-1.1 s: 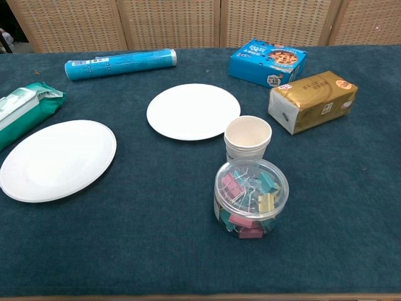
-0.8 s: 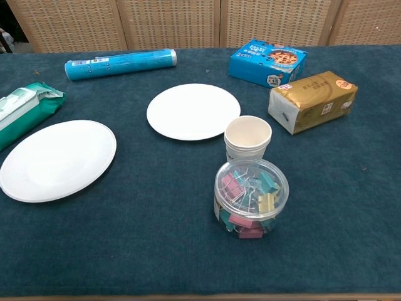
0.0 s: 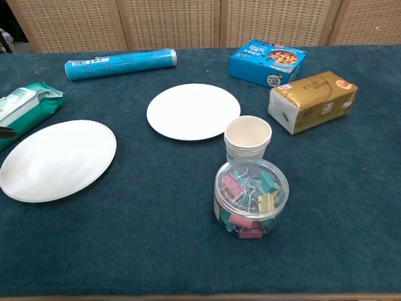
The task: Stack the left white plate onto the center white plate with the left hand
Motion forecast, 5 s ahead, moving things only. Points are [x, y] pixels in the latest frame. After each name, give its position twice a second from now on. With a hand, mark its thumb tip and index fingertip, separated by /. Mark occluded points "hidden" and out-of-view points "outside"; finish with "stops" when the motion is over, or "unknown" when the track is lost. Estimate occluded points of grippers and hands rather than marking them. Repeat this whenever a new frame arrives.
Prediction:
white paper plate: [58, 161] [58, 161] [58, 161] [56, 159] [57, 153] [63, 121] [95, 78] [155, 62] [200, 86] [199, 101] [194, 110]
five-fingered robot hand: [0, 209]/[17, 134] [12, 207]/[37, 150] [32, 201]/[49, 172] [25, 197]/[30, 187] [26, 185]/[29, 177] [32, 134]/[30, 131] [62, 85]/[60, 80] [127, 67]/[127, 61] [180, 92]/[180, 86] [175, 115]/[180, 102] [162, 132]/[174, 95]

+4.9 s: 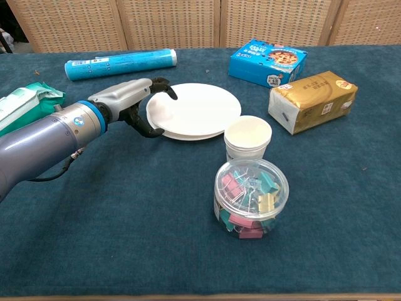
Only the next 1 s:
five-fingered robot hand: [164, 130]/[176, 99] [155, 139]/[166, 78] [47, 108]/[60, 29]

